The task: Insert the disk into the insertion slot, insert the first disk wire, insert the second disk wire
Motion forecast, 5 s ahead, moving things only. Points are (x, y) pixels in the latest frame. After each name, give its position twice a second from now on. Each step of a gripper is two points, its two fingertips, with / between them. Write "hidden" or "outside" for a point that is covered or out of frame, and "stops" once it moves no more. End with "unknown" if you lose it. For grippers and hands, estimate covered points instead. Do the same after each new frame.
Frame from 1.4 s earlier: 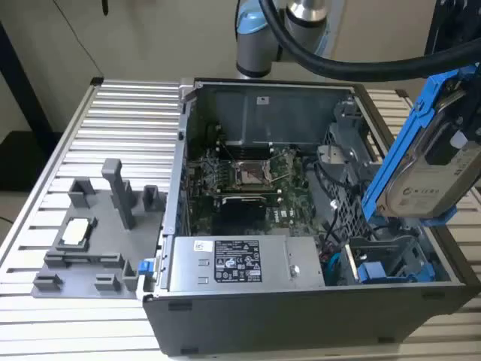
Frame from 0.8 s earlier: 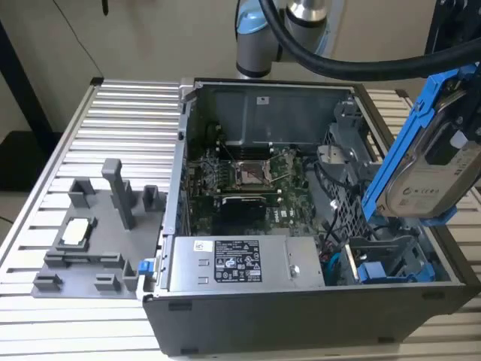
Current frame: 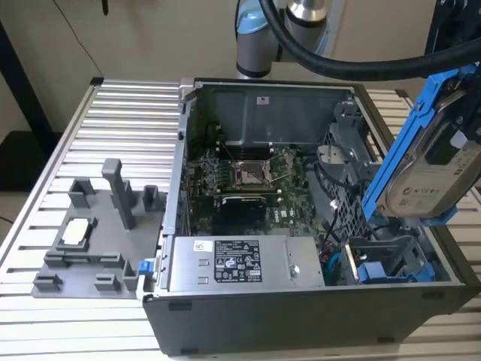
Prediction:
hard disk in blue caddy: (436, 153) (435, 155) (434, 156) (433, 158) (431, 160) (429, 165) (427, 169) (424, 173) (421, 178) (418, 183) (415, 188)
gripper: (410, 150)/(419, 164) (410, 151)/(418, 165) (408, 153)/(417, 167) (407, 155)/(415, 169) (405, 158)/(414, 172) (404, 161)/(412, 175) (402, 164)/(410, 178) (400, 167)/(408, 181) (398, 171)/(405, 185) (395, 175)/(402, 189) (392, 179)/(399, 193)

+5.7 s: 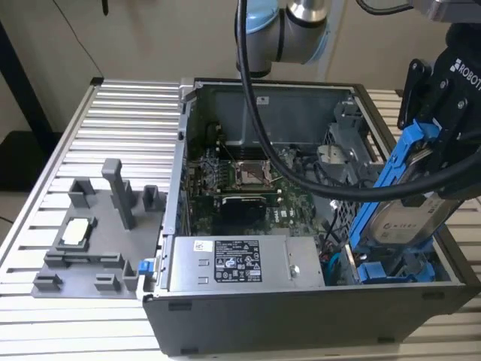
hard disk in blue caddy: (410, 196) (410, 199) (409, 202) (409, 205) (408, 208) (406, 211) (404, 212) (402, 215) (400, 220) (396, 226) (394, 231)
gripper: (388, 185)/(395, 199) (386, 189)/(393, 203) (385, 193)/(392, 207) (386, 194)/(393, 208) (390, 196)/(397, 210) (390, 198)/(397, 212) (387, 200)/(394, 213) (386, 201)/(392, 215) (382, 206)/(389, 219) (379, 210)/(385, 223) (376, 215)/(382, 228)

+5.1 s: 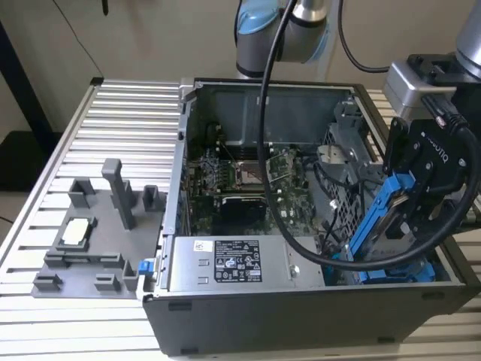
hard disk in blue caddy: (394, 232) (393, 233) (391, 237) (385, 252) (380, 263) stops
gripper: (376, 216)/(382, 229) (374, 218)/(380, 231) (374, 218)/(380, 231) (373, 215)/(381, 233) (380, 206)/(388, 224) (384, 202)/(392, 220) (391, 200)/(400, 218) (399, 197)/(408, 215) (401, 196)/(410, 213) (398, 196)/(408, 213) (397, 194)/(408, 211)

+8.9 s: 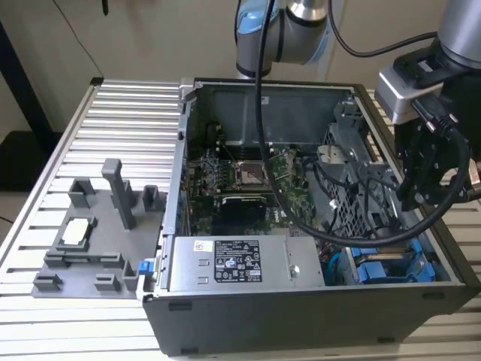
gripper: (399, 201)/(403, 206) (400, 203)/(403, 208) (400, 205)/(403, 210) (399, 206)/(403, 211) (399, 208)/(402, 213) (398, 209)/(402, 214) (397, 213)/(400, 218) (398, 219)/(401, 225) (400, 225)/(403, 231) (398, 222)/(400, 228) (395, 216)/(397, 222)

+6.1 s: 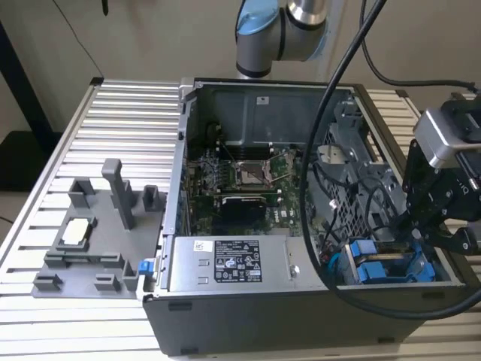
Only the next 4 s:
gripper: (393, 226)/(396, 232) (393, 227)/(395, 232) (392, 228)/(394, 234) (392, 230)/(394, 236) (391, 231)/(393, 237) (391, 232)/(393, 238) (389, 235)/(391, 241) stops

